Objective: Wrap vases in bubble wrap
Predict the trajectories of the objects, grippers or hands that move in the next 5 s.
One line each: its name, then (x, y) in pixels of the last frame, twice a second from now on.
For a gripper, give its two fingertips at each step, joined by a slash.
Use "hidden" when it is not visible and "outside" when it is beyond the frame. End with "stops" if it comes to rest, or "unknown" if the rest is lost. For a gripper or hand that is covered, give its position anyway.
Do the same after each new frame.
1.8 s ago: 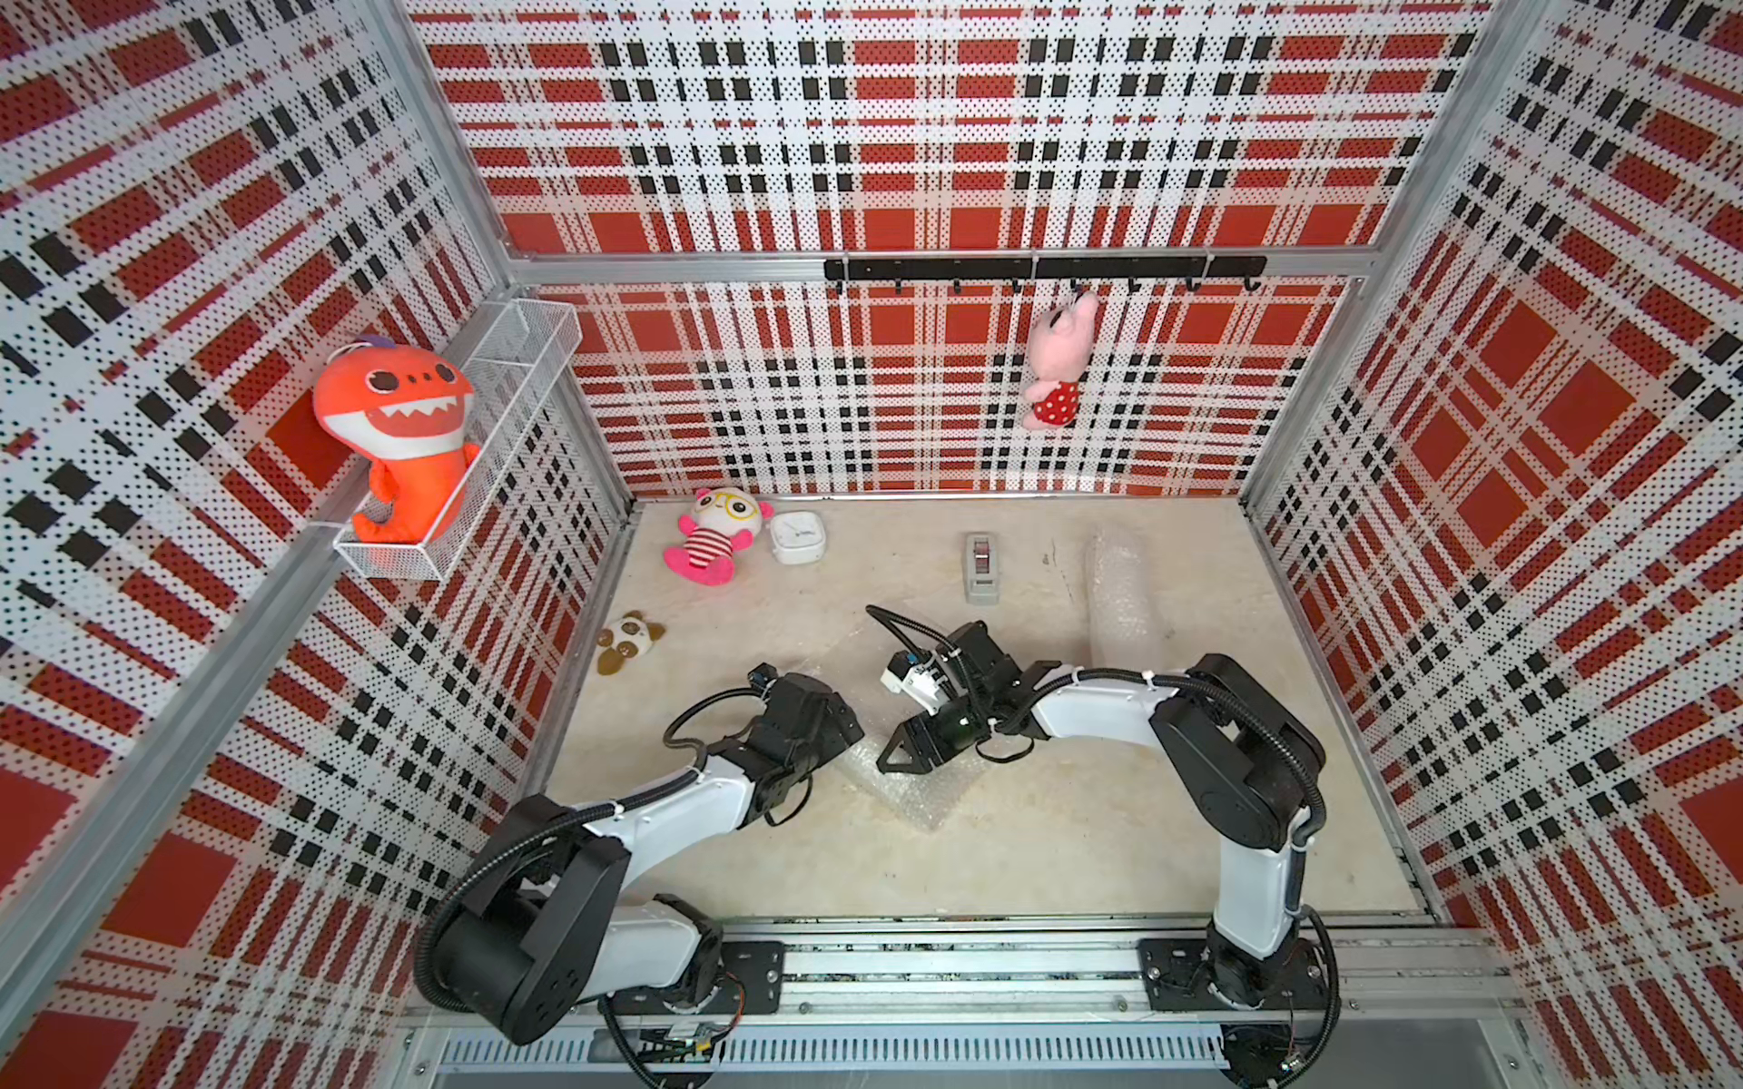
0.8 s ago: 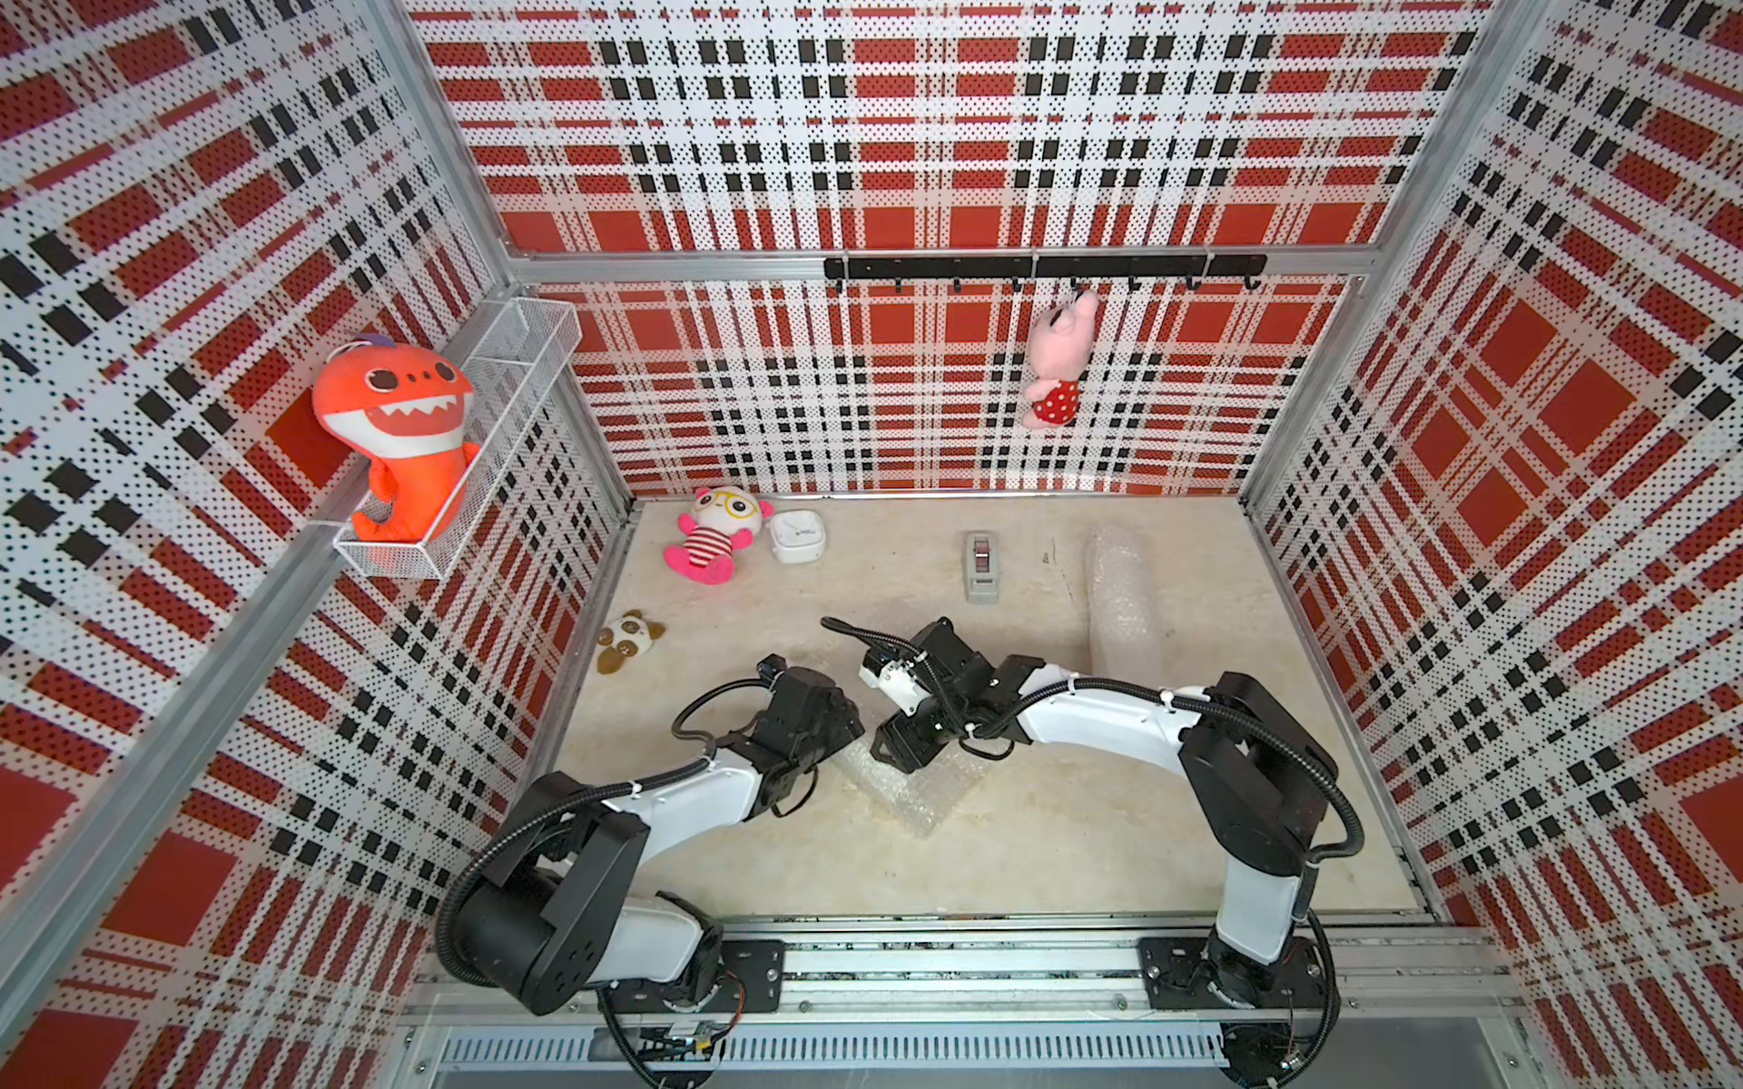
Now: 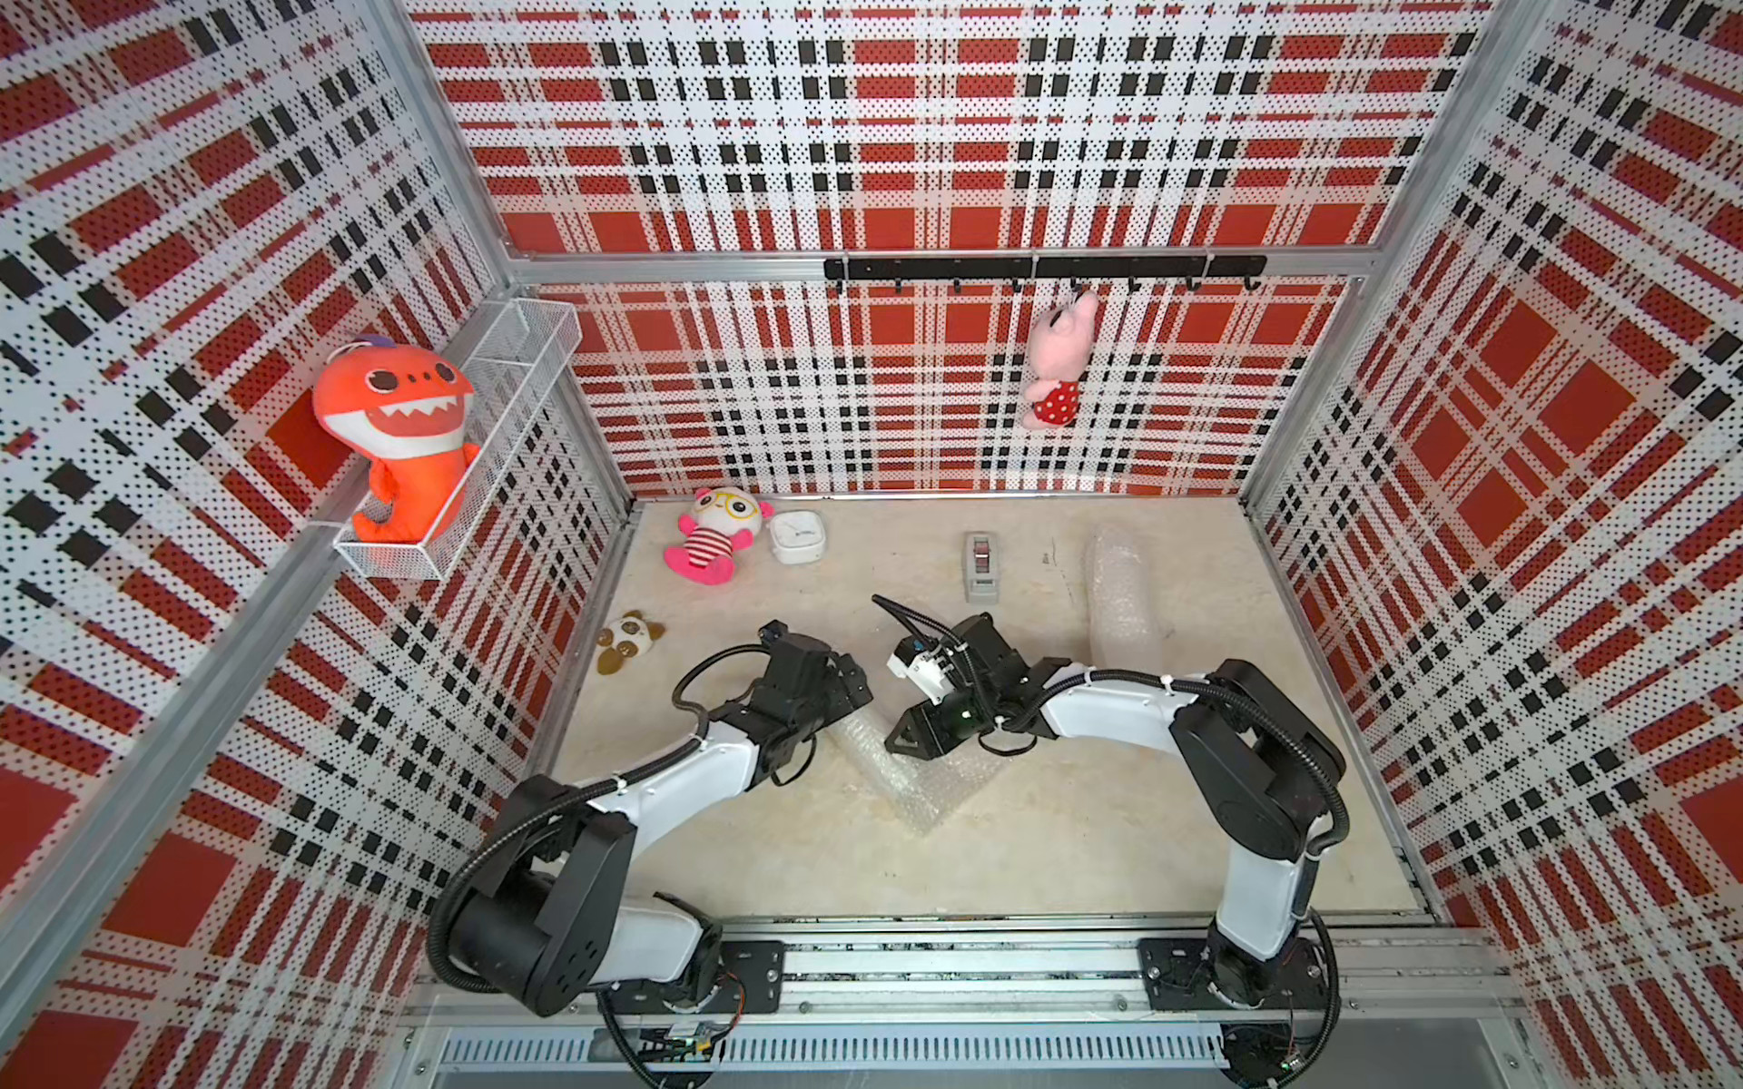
bubble-wrapped vase: (871, 738) (890, 721) (895, 721) (896, 723) (900, 720) (908, 714) (915, 708) (920, 705) (931, 696) stops
robot's left gripper: (807, 704)/(862, 673) (821, 718)/(871, 689) (850, 726)/(894, 704) (851, 725)/(894, 703) (841, 721)/(894, 693) (852, 708)/(903, 681) (879, 713)/(913, 697) (883, 708)/(918, 692) (883, 692)/(930, 670) (911, 698)/(956, 678) (920, 694)/(958, 681)
robot's right gripper: (890, 744)/(906, 735) (913, 725)/(930, 719) (927, 716)/(950, 707) (899, 723)/(924, 708) (902, 728)/(923, 716) (928, 707)/(950, 698) (940, 706)/(964, 696) (926, 718)/(950, 707) (943, 700)/(964, 693) (958, 687)/(980, 681) (960, 692)/(991, 684)

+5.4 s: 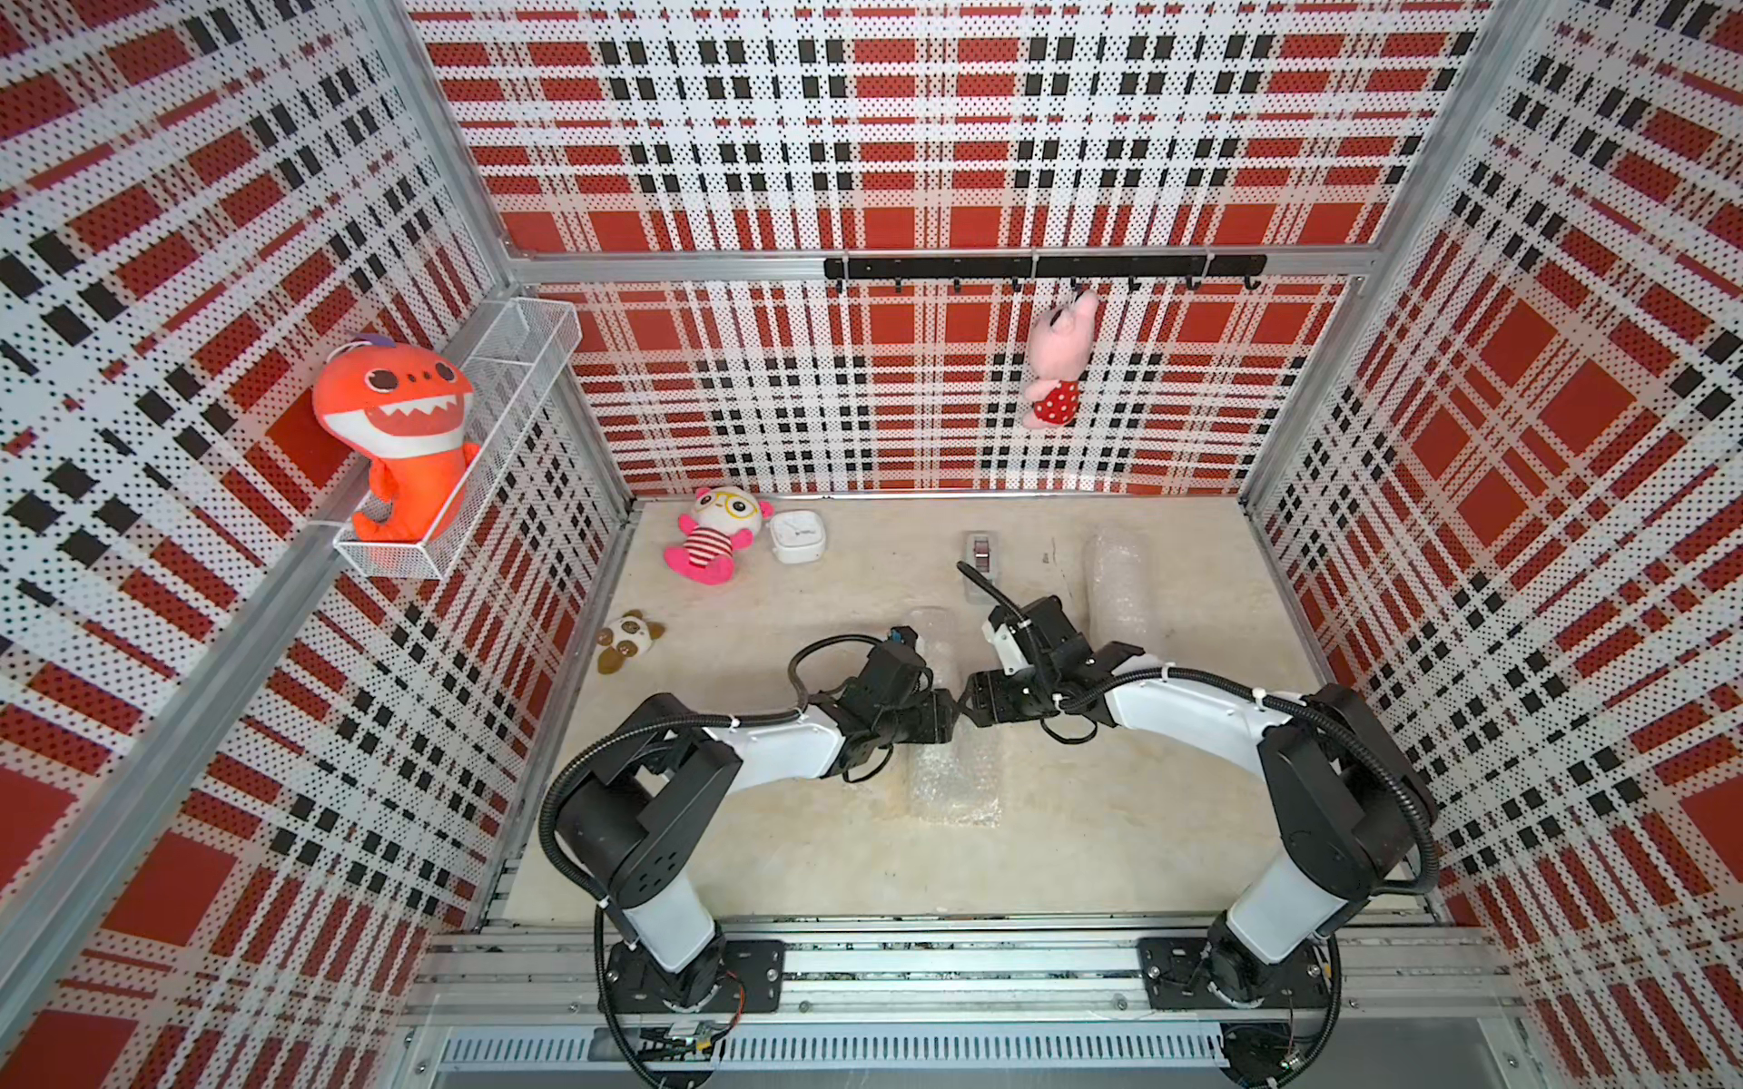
robot's left gripper: (918, 715)/(959, 715) (926, 722)/(967, 729) (919, 725)/(973, 734) (920, 740)/(974, 741) (924, 737)/(968, 741) (920, 740)/(961, 748) (928, 741)/(966, 750) (917, 734)/(969, 744) (919, 719)/(981, 724) (928, 715)/(984, 717) (921, 723)/(963, 724)
robot's right gripper: (962, 704)/(1004, 700) (957, 677)/(994, 679) (963, 682)/(997, 682) (973, 687)/(1008, 686) (992, 704)/(1017, 708) (992, 713)/(995, 713) (981, 695)/(983, 696) (964, 679)/(966, 681) (958, 676)/(960, 678) (960, 675)/(962, 677) (977, 681)/(990, 686)

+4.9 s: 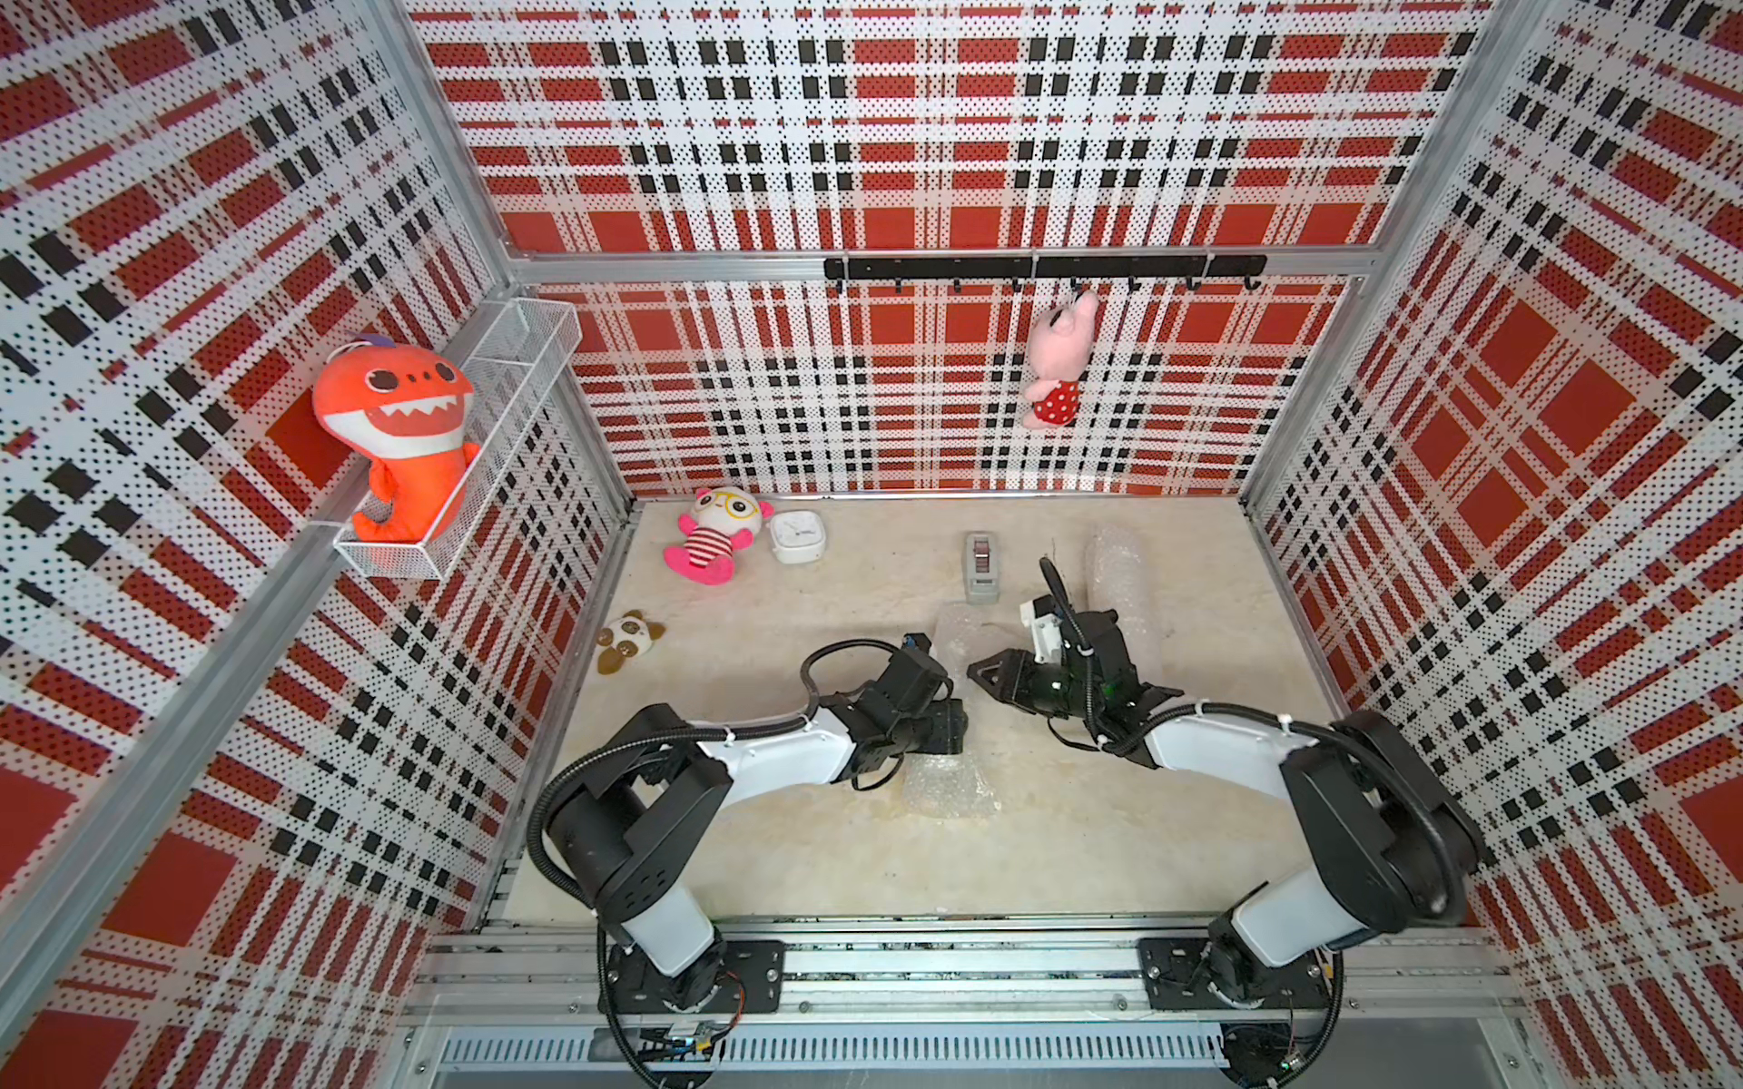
bubble-wrapped vase: (956, 711) (950, 711) (948, 711) (942, 712) (933, 716) (919, 725) (920, 733) (923, 740) stops
robot's left gripper: (923, 721)/(967, 724) (923, 725)/(964, 727) (917, 722)/(971, 723) (917, 724)/(956, 726) (907, 731)/(946, 730) (893, 736)/(931, 735) (893, 748)/(931, 750) (900, 755)/(936, 760) stops
robot's right gripper: (968, 672)/(982, 678) (959, 754)/(967, 755) (947, 756)/(951, 756) (956, 762)/(961, 761) (926, 802)/(930, 801) (927, 778)/(952, 759) (946, 684)/(979, 677) (921, 669)/(931, 668) (937, 623)/(962, 615) (990, 540)/(1022, 545) (970, 544)/(999, 552)

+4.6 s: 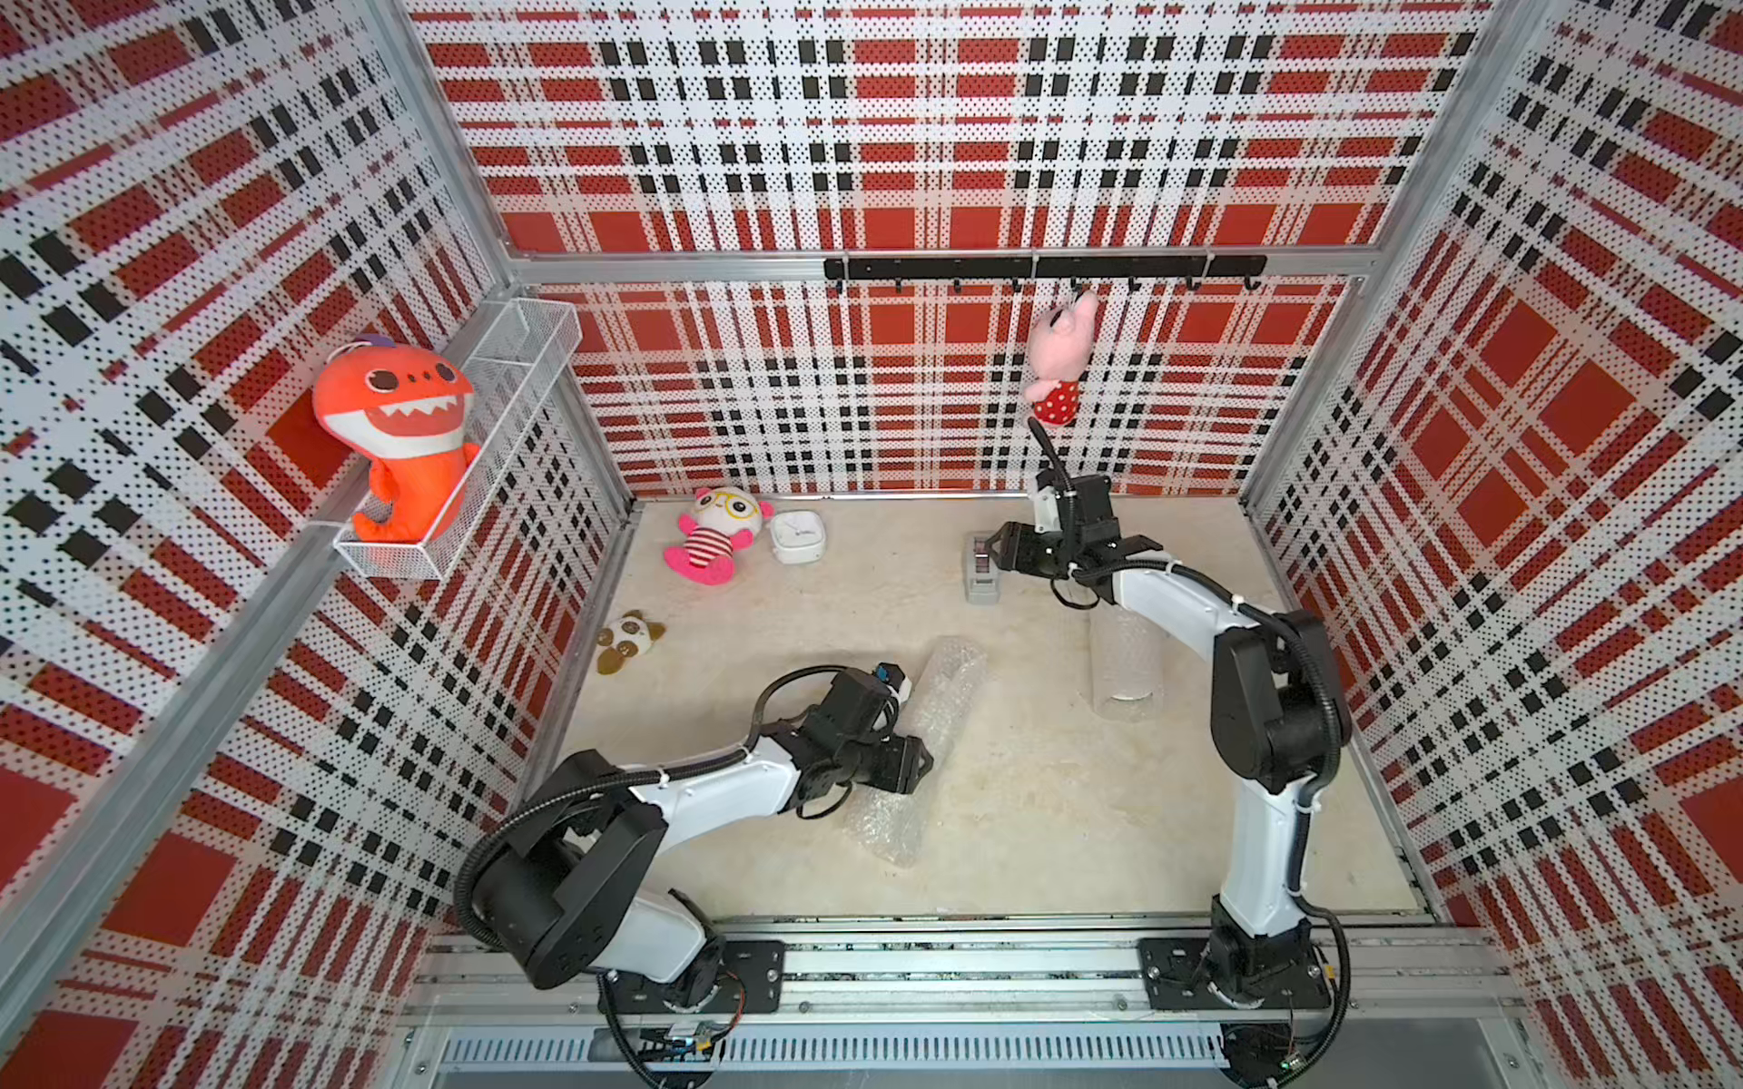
robot's right gripper: (985, 544)/(1016, 550) (970, 547)/(998, 556) (962, 562)/(988, 571) (965, 563)/(984, 571) (973, 567)/(982, 571) (979, 569)/(981, 570) (983, 577)/(985, 578) (983, 600)/(985, 601) (983, 606)/(985, 606) (987, 607)/(989, 608) (999, 612)/(1001, 612)

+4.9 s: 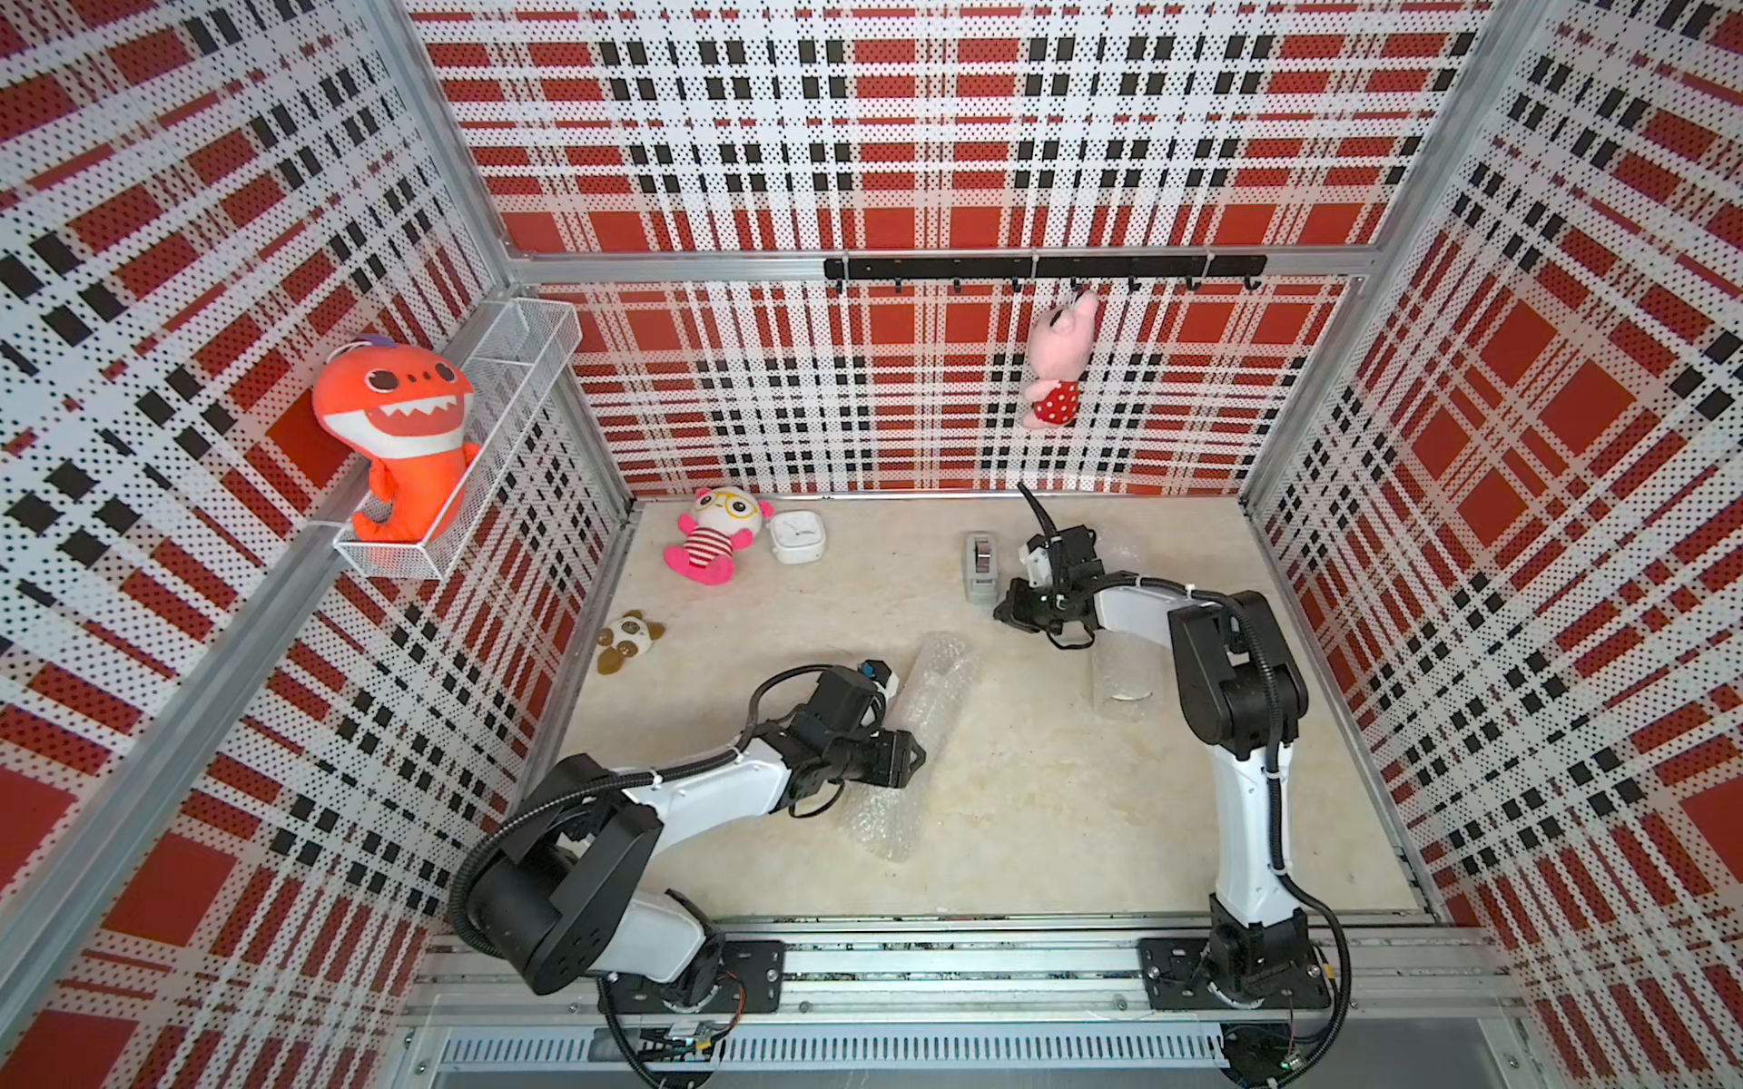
robot's left gripper: (886, 752)/(922, 757) (887, 752)/(923, 758) (900, 758)/(935, 766) (909, 762)/(945, 772) (911, 763)/(946, 773) (911, 763)/(946, 773) (906, 745)/(953, 758) (904, 704)/(947, 710) stops
robot's right gripper: (997, 613)/(999, 614) (1007, 590)/(1009, 591) (974, 717)/(976, 717) (955, 736)/(957, 737) (948, 726)/(949, 726) stops

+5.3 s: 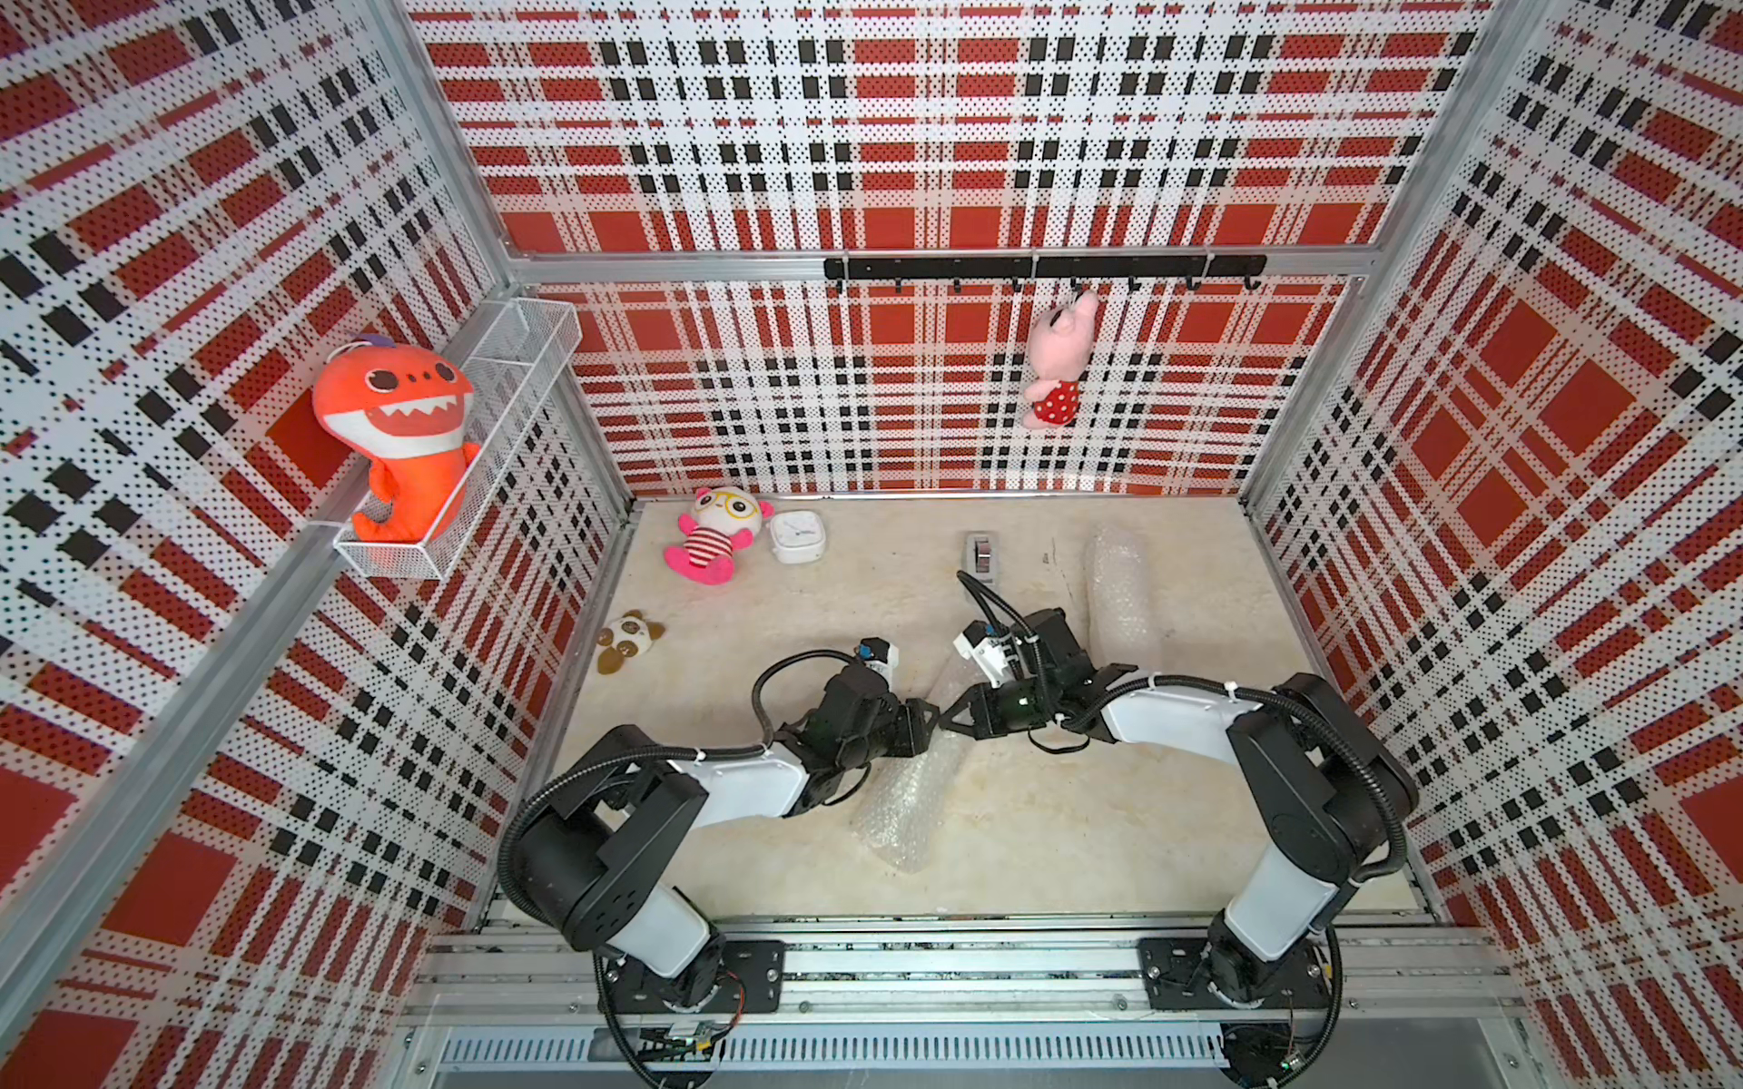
robot's left gripper: (908, 716)/(940, 717) (904, 718)/(939, 717) (909, 721)/(943, 718) (911, 721)/(944, 719) (913, 721)/(945, 720) (910, 722)/(941, 720) (902, 720)/(937, 717) (901, 719)/(934, 716) (912, 719)/(937, 716) (910, 720)/(932, 718) (819, 629)/(873, 616)
robot's right gripper: (941, 724)/(943, 724) (942, 724)/(943, 723) (944, 720)/(948, 720) (948, 701)/(961, 698) (950, 727)/(952, 726) (945, 723)/(948, 723) (943, 723)/(944, 723) (943, 722)/(945, 722) (943, 722)/(945, 722) (944, 719)/(946, 718) (950, 633)/(976, 623)

